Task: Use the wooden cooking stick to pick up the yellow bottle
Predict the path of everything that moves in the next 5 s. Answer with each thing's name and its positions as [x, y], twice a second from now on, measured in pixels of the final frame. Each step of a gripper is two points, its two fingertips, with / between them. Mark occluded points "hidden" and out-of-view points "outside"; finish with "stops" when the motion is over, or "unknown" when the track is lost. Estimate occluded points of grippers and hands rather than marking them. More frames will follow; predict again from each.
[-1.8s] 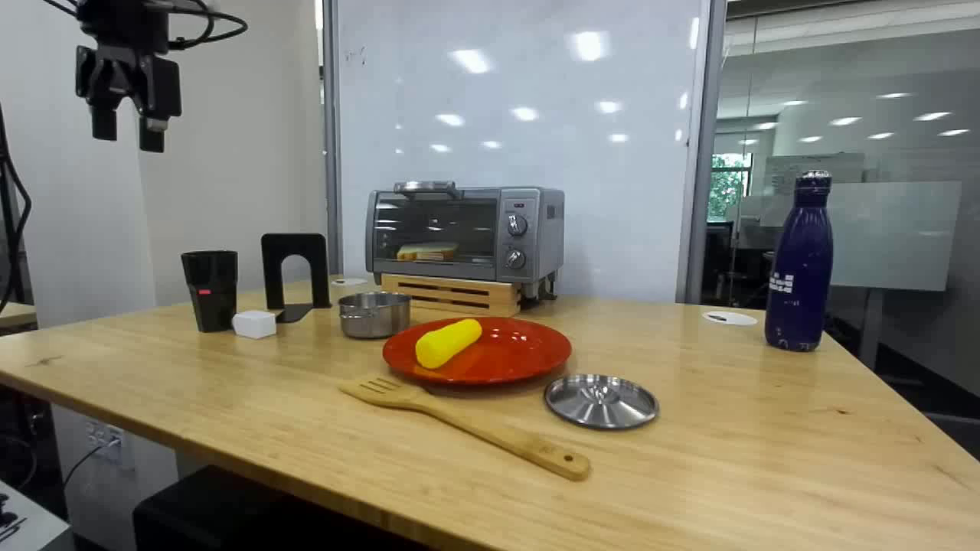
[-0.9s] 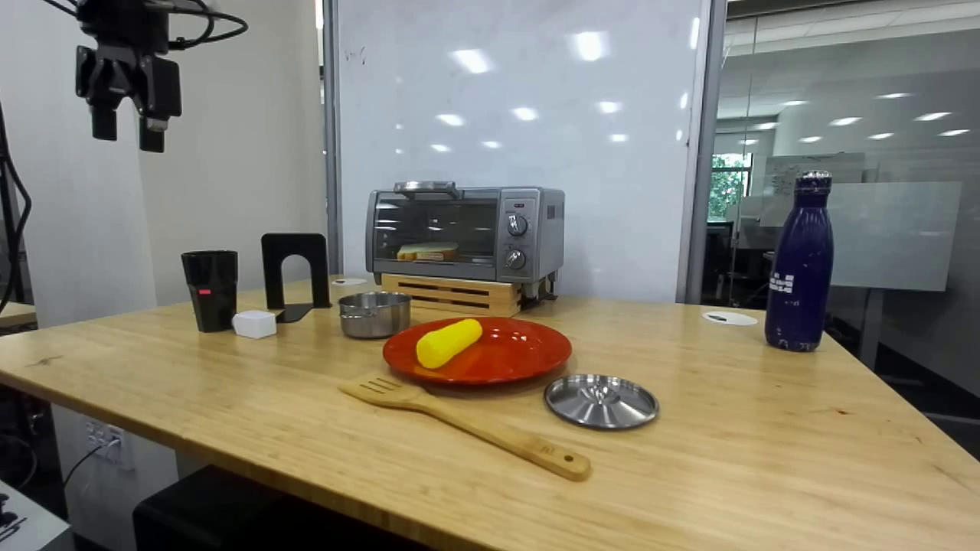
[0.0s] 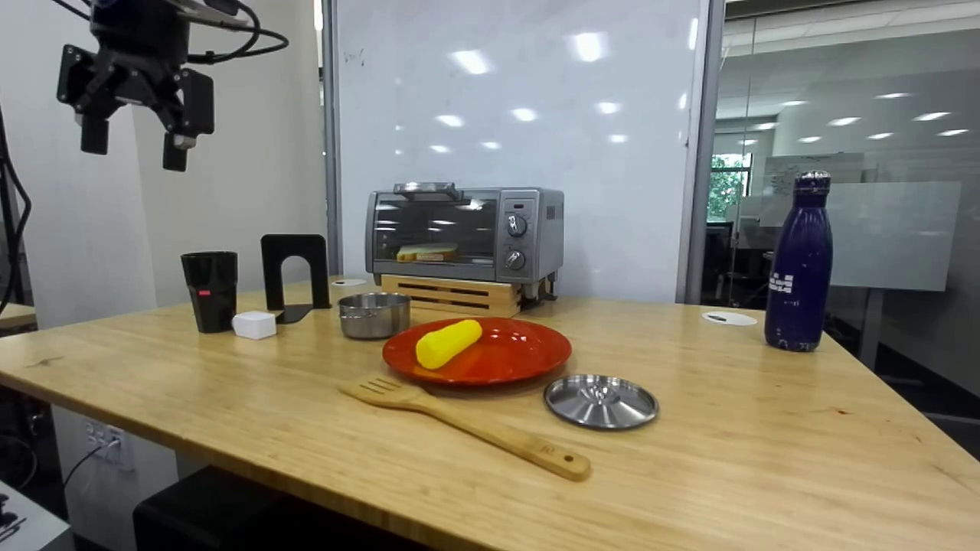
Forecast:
gripper: [176, 168]/[101, 153] [249, 162]/[149, 155] [259, 161]/[158, 154] [262, 163]/[160, 156] [365, 219]/[259, 215] [455, 294]/[344, 286] [458, 292]/[348, 284] [485, 322]/[379, 322] [522, 375]/[428, 395] [519, 378]/[439, 409] [512, 378]/[442, 415]

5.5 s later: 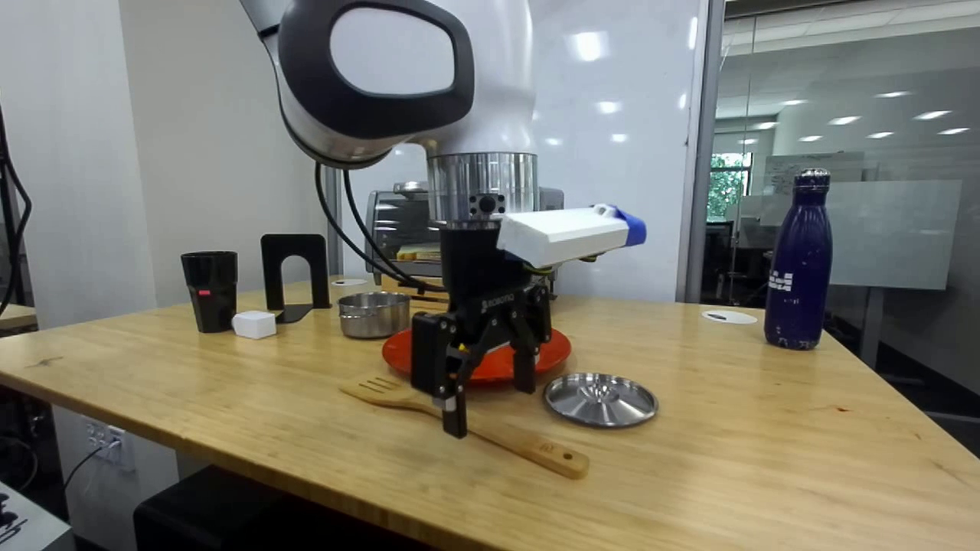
wooden slotted spatula: [465, 424] [465, 424] [465, 424] [465, 424] [465, 424] [465, 425] [457, 434] [453, 439] stops
gripper: [522, 393]/[461, 434] [538, 400]/[485, 441] [530, 404]/[481, 444] [525, 404]/[475, 441] [519, 414]/[461, 449] [489, 415]/[444, 439] [464, 422]/[449, 430] [467, 411]/[466, 412] [484, 400]/[445, 420] [491, 405]/[412, 441] [483, 433]/[423, 462]

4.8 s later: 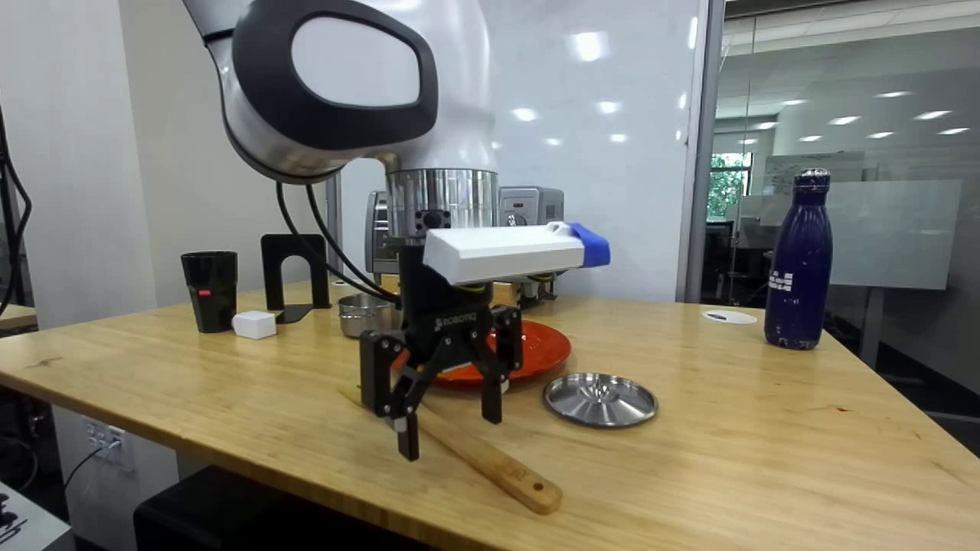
wooden slotted spatula: [453, 439] [450, 442] [405, 434] [361, 376] [318, 285] [276, 194] [297, 165] [333, 212] [327, 230] [322, 247] [324, 255]
gripper: [489, 419]/[413, 455] [476, 443]/[442, 460] [461, 441]/[439, 451] [332, 381]/[300, 381] [285, 264]/[256, 257] [270, 195]/[251, 187] [286, 173]/[275, 164] [326, 229]/[322, 219] [299, 221]/[299, 209] [301, 254]/[305, 242] [304, 260]/[307, 248]

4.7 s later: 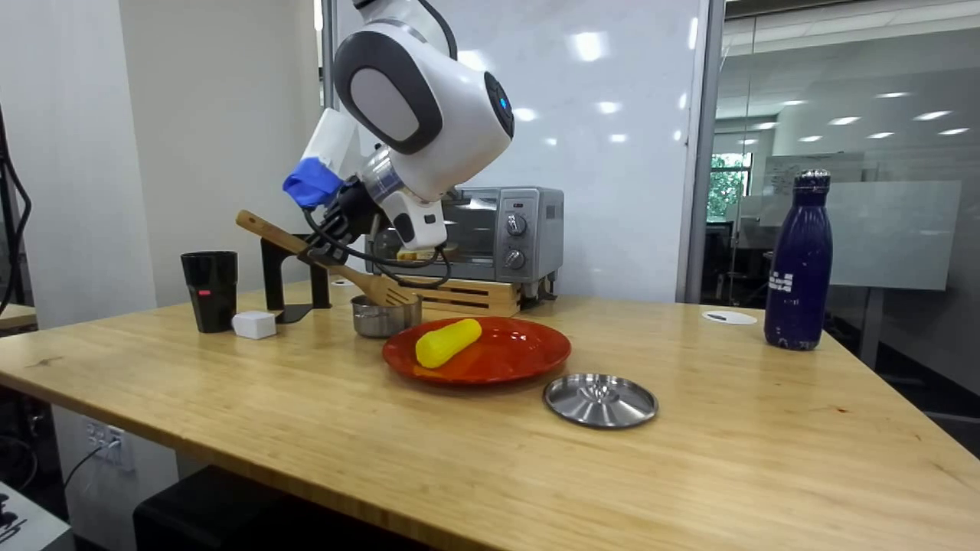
wooden slotted spatula: [326, 260] [321, 249] [312, 225] [306, 229] [302, 229] [306, 223] [314, 211] [320, 220] [324, 252] [328, 281] [330, 269]
gripper: [304, 264]/[308, 252] [296, 250]/[298, 238] [287, 228]/[287, 217] [274, 231]/[274, 220] [274, 232]/[274, 221] [278, 219]/[280, 208] [291, 198]/[297, 187] [274, 200]/[283, 189] [263, 232]/[275, 224] [285, 266]/[296, 259] [290, 259]/[298, 252]

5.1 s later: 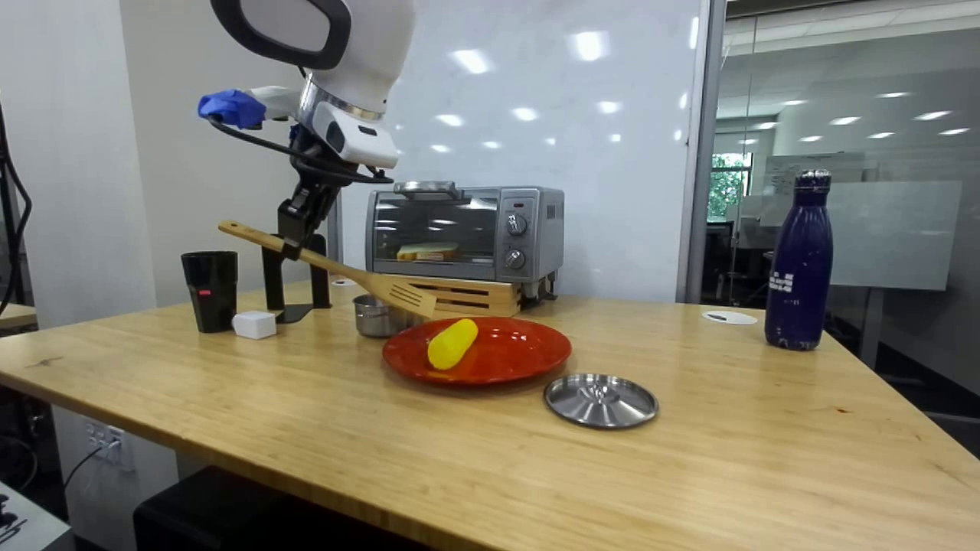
wooden slotted spatula: [331, 268] [337, 281] [343, 293] [348, 302] [352, 310] [340, 312] [306, 298] [273, 285] [264, 271] [290, 272] [317, 275]
gripper: [291, 259]/[299, 252] [302, 275]/[308, 266] [310, 285]/[316, 276] [320, 290]/[327, 280] [317, 296]/[325, 287] [308, 320]/[319, 312] [288, 316]/[293, 309] [245, 285]/[245, 277] [234, 273]/[235, 265] [255, 268]/[259, 260] [282, 275]/[287, 264]

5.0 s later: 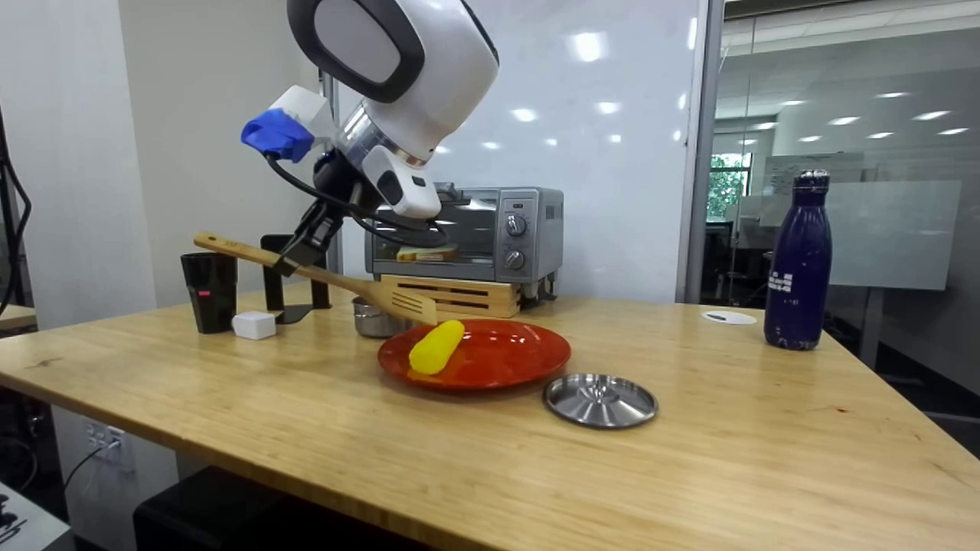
wooden slotted spatula: [317, 275] [306, 260] [303, 255] [305, 262] [307, 264] [302, 268] [303, 278] [306, 290] [298, 289] [293, 283] [315, 288]
yellow corn-shaped bottle: [436, 347] [436, 347] [436, 347] [436, 347] [436, 347] [436, 347] [438, 347] [444, 348] [460, 348] [461, 349] [468, 348]
gripper: [282, 275]/[287, 264] [268, 259]/[272, 248] [268, 254]/[273, 242] [266, 261]/[273, 248] [270, 257]/[279, 244] [261, 249]/[270, 236] [270, 276]/[279, 262] [274, 292]/[283, 278] [265, 287]/[273, 277] [258, 279]/[263, 270] [282, 283]/[285, 274]

